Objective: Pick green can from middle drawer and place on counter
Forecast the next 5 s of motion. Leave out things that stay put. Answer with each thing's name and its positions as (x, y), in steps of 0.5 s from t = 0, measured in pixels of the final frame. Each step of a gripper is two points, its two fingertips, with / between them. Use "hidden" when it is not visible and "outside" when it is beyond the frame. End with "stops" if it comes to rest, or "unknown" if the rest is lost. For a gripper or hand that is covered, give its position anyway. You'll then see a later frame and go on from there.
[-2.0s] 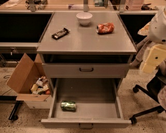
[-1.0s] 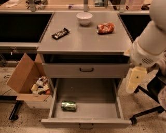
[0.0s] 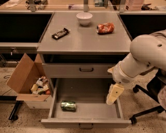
robot gripper: (109, 104)/(108, 71) (108, 105)/(107, 73) (105, 110)/(103, 80) (99, 114)/(98, 86) (93, 117)/(92, 90) (91, 115)/(90, 90) (87, 112)/(85, 89) (80, 112)/(79, 89) (76, 112)/(76, 90) (73, 111)/(74, 91) (71, 109)/(72, 93)

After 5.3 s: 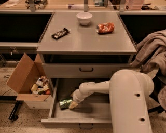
green can: (67, 103) (67, 102) (69, 101) (73, 100) (78, 99) (80, 95) (84, 87) (86, 82) (91, 75) (100, 61) (109, 46)
robot gripper: (70, 108)/(71, 95) (70, 107)/(72, 95) (72, 106)/(73, 95) (77, 105)/(78, 94) (81, 105)/(82, 94) (84, 100)/(84, 89) (88, 93)/(88, 81) (91, 88)/(91, 74) (95, 82)/(96, 68) (105, 68)/(106, 54) (112, 54)/(115, 39)

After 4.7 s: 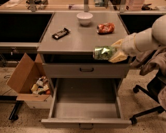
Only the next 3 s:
green can: (105, 53) (109, 45) (109, 42) (110, 37) (110, 36) stops
robot gripper: (109, 61)/(111, 46) (112, 53)/(115, 39) (113, 50)/(116, 36) (112, 44)/(117, 32) (112, 43)/(117, 32) stops

